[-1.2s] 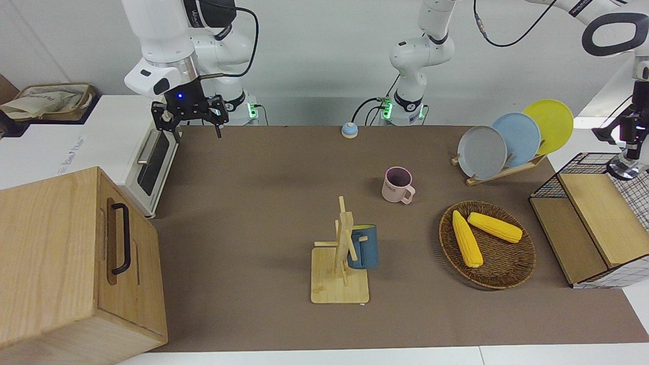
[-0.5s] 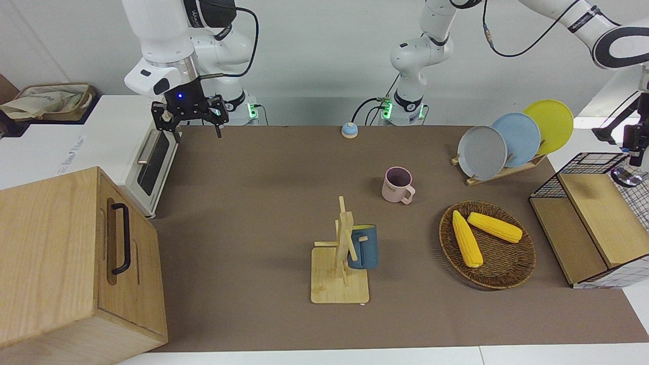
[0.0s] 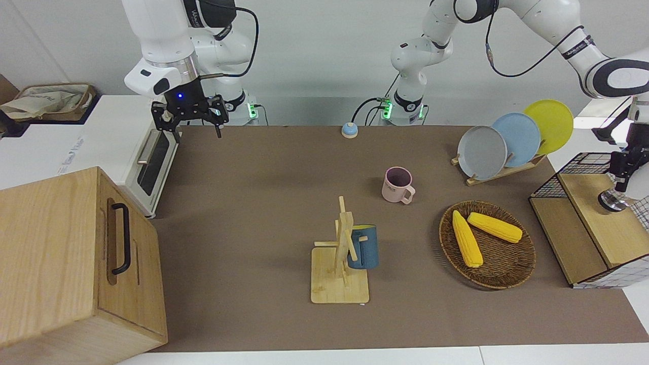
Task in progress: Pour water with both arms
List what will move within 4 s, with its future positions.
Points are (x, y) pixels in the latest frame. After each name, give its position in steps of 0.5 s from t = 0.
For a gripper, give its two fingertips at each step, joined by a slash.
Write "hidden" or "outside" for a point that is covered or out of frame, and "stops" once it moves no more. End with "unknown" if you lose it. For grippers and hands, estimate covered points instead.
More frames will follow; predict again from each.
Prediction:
right gripper: (620, 191)/(635, 182) (619, 198)/(636, 190) (618, 200)/(638, 192) (619, 199)/(641, 192) (621, 196)/(647, 189) (611, 184)/(643, 180) (585, 158)/(621, 156) (534, 147)/(570, 146) (505, 150)/(541, 149)

